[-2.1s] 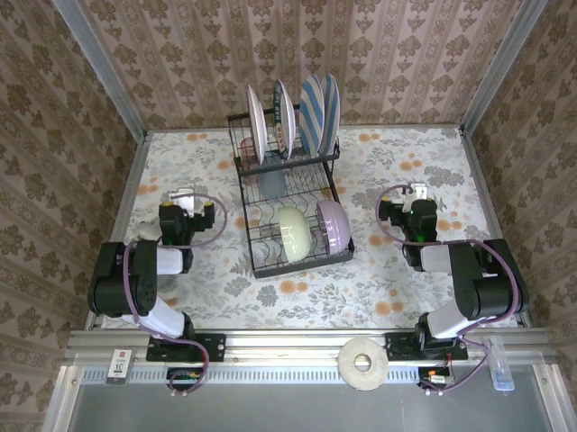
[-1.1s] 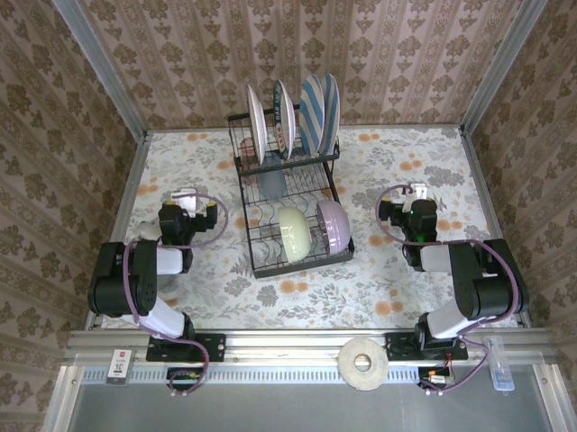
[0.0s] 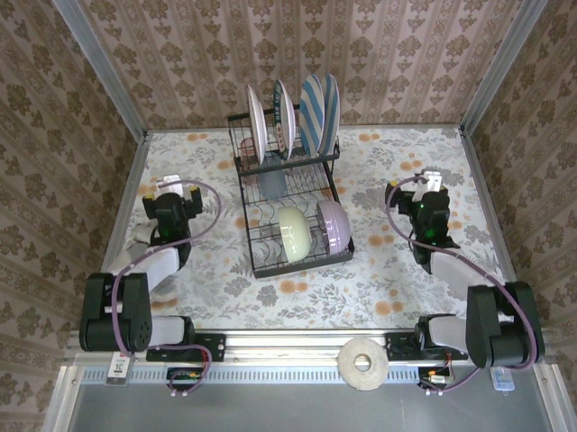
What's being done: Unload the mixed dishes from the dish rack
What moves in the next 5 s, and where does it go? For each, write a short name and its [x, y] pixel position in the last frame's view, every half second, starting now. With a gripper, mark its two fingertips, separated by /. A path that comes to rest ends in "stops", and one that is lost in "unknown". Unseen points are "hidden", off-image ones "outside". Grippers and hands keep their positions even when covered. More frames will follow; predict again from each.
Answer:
black wire dish rack: [290, 193] [290, 193] [290, 193] [291, 193] [292, 193] [292, 192] [299, 188] [331, 180] [346, 180] [354, 182] [358, 183]
blue striped plate: [329, 115] [329, 115] [329, 115] [330, 115] [331, 114] [331, 115] [340, 115] [378, 112] [399, 114] [408, 115] [412, 116]
blue striped plate: [311, 116] [311, 116] [311, 116] [312, 116] [313, 115] [314, 115] [324, 114] [363, 110] [383, 111] [392, 114] [395, 115]
white plate with green lettered rim: [284, 120] [284, 120] [284, 120] [285, 119] [286, 119] [287, 119] [297, 116] [336, 110] [355, 110] [363, 112] [366, 113]
white plate: [257, 124] [257, 124] [257, 124] [258, 124] [259, 123] [259, 123] [270, 119] [309, 111] [329, 109] [337, 112] [340, 113]
pale green bowl: [294, 234] [294, 234] [294, 234] [295, 234] [297, 233] [296, 233] [297, 229] [326, 221] [340, 221] [349, 224] [353, 226]
purple bowl: [334, 227] [334, 227] [334, 227] [334, 226] [335, 226] [335, 226] [338, 226] [367, 222] [381, 224] [389, 226] [393, 227]
blue-grey cup: [270, 176] [270, 176] [270, 176] [271, 176] [272, 175] [273, 175] [282, 172] [314, 165] [330, 165] [336, 167] [339, 168]
pink cup: [252, 158] [252, 158] [252, 158] [252, 157] [253, 157] [254, 156] [264, 152] [298, 145] [315, 143] [321, 145] [324, 147]
robot's left gripper: [155, 194]/[189, 189] [161, 193]/[195, 182] [216, 227]/[235, 222] [226, 226]/[244, 222] [234, 235]/[253, 231] [250, 242]/[256, 241] [254, 236]/[255, 236] [283, 224]/[284, 224] [297, 221]/[298, 221] [302, 224]/[306, 224] [299, 228]/[322, 229]
robot's right gripper: [395, 182]/[428, 185] [410, 169]/[440, 184] [393, 176]/[419, 190] [371, 192]/[397, 203] [363, 199]/[389, 209] [362, 203]/[389, 211] [369, 193]/[398, 202] [396, 168]/[427, 180] [413, 143]/[446, 155] [409, 120]/[442, 130] [424, 112]/[455, 123]

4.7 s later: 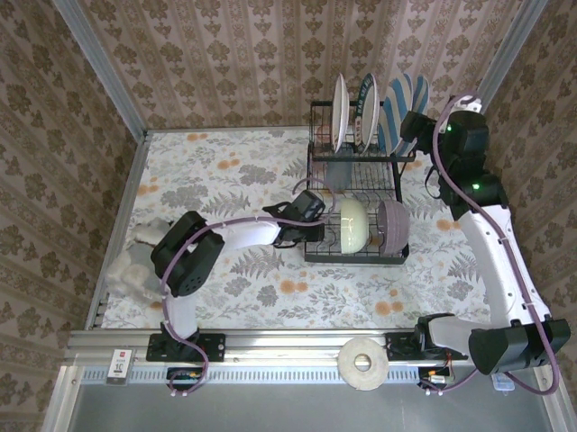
blue striped plate: [412, 116] [412, 116] [413, 116] [415, 116] [417, 116] [445, 104] [464, 90] [416, 90] [343, 143] [321, 175] [316, 179]
robot's left gripper: [306, 230]/[319, 231] [287, 215]/[318, 218] [264, 189]/[293, 203] [263, 186]/[290, 204] [256, 187]/[285, 202] [252, 185]/[282, 199] [247, 184]/[279, 195] [233, 174]/[259, 175] [229, 158]/[239, 158] [267, 175]/[269, 174] [277, 177]/[277, 175]
robot's right gripper: [415, 116]/[449, 127] [425, 110]/[453, 120] [426, 107]/[447, 114] [426, 107]/[433, 110] [433, 109]/[435, 110] [461, 100]/[464, 101] [492, 98]/[496, 99] [454, 86]/[456, 87] [364, 139]/[365, 140] [345, 164]/[346, 164] [339, 164]/[340, 165]

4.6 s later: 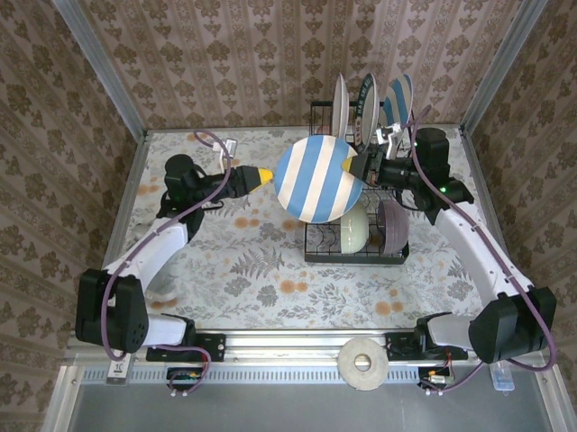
blue striped plate: [319, 179] [315, 179] [312, 179] [307, 175] [274, 156] [239, 154] [242, 167] [234, 160] [234, 161] [234, 165] [232, 167]
robot's left gripper: [270, 176]/[271, 175] [277, 177]/[277, 175] [278, 176]/[278, 176] [274, 178]/[274, 178] [244, 160]/[244, 160] [214, 166]/[214, 166] [219, 176]/[219, 176] [213, 169]/[213, 169] [213, 171]/[213, 171] [205, 173]/[210, 164] [182, 178]/[191, 160]
robot's right gripper: [343, 165]/[344, 165] [338, 164]/[339, 164] [334, 164]/[335, 164] [326, 162]/[335, 167] [340, 158]/[355, 157] [355, 159]/[376, 160] [356, 168]/[379, 167] [352, 180]/[373, 178] [353, 191]/[377, 189] [353, 195]/[378, 193] [356, 194]/[382, 193]

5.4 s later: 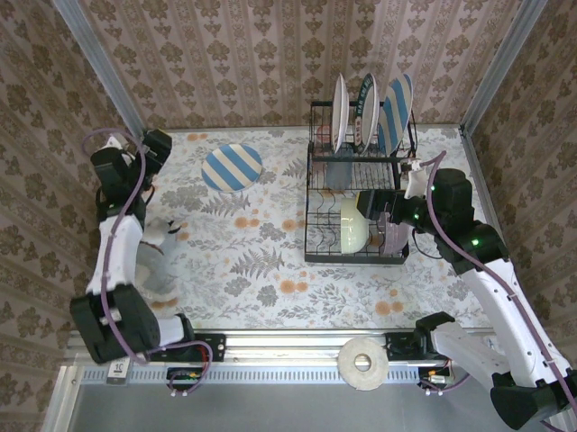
blue striped plate: [395, 115] [395, 115] [395, 115] [395, 115] [395, 115] [395, 115] [394, 115] [394, 115] [395, 114] [416, 106] [433, 109]
robot's left gripper: [152, 159]/[166, 136] [153, 179]/[181, 169] [185, 186]/[213, 184] [207, 189]/[227, 188] [216, 184]/[231, 187] stops
robot's right gripper: [359, 195]/[387, 194] [366, 199]/[395, 198] [376, 205]/[407, 206] [387, 164]/[420, 168] [395, 117]/[425, 122] [404, 108]/[422, 111] [406, 105]/[418, 107] [408, 108]/[412, 108] [410, 107]/[412, 108] [432, 93]/[434, 93] [462, 108]/[464, 109]

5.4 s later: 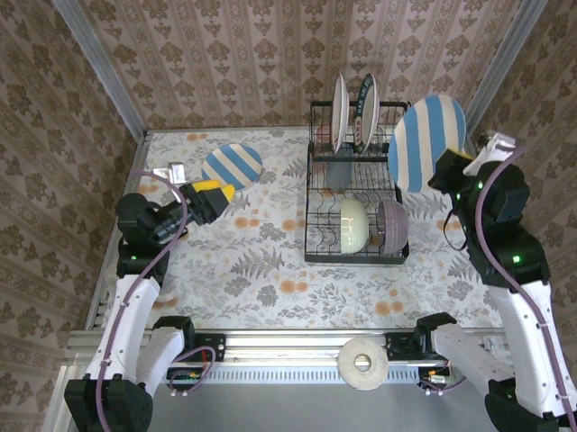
blue striped plate: [426, 143] [379, 180] [338, 212] [333, 213] [327, 215] [324, 212] [321, 209] [298, 195] [253, 172] [239, 170] [233, 164]
robot's left gripper: [220, 182]/[232, 187] [230, 188]/[242, 193] [259, 205]/[267, 208] [287, 214]/[290, 214] [293, 206]/[294, 206] [293, 205]/[293, 205] [293, 205]/[293, 205] [272, 191]/[272, 191] [225, 180]/[225, 180] [213, 175]/[213, 175] [207, 168]/[207, 168]
robot's right gripper: [450, 150]/[452, 151] [400, 202]/[402, 203] [363, 203]/[364, 204] [355, 206]/[356, 206] [355, 206]/[355, 206] [353, 203]/[354, 204] [347, 200]/[355, 202] [346, 201]/[359, 198] [343, 216]/[354, 206] [342, 221]/[353, 208] [339, 224]/[350, 210]

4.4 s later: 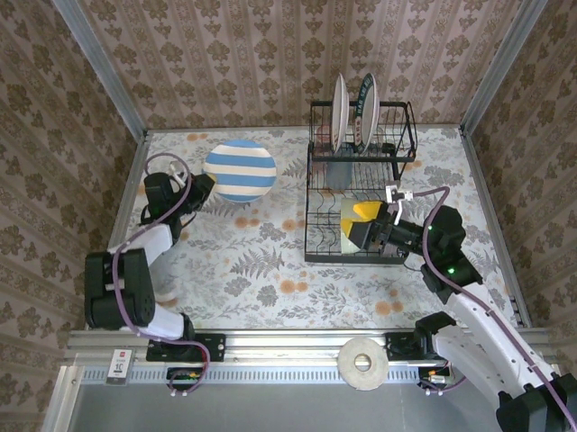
blue striped plate: [240, 171] [234, 165] [229, 159] [230, 161] stops
robot's left gripper: [214, 178]/[215, 178] [206, 168]/[206, 167] [207, 165]/[207, 164] [209, 169]/[209, 169] [208, 171]/[210, 166] [205, 176]/[212, 166] [201, 180]/[213, 166] [203, 176]/[218, 161] [198, 181]/[215, 165] [191, 156]/[213, 141] [206, 184]/[228, 183]
robot's right gripper: [342, 221]/[353, 208] [340, 224]/[350, 210] [339, 225]/[350, 211] [338, 227]/[349, 212] [337, 226]/[349, 212] [336, 227]/[348, 212] [335, 228]/[347, 213] [334, 229]/[346, 214] [334, 229]/[346, 214] [334, 230]/[347, 215] [338, 225]/[355, 211]

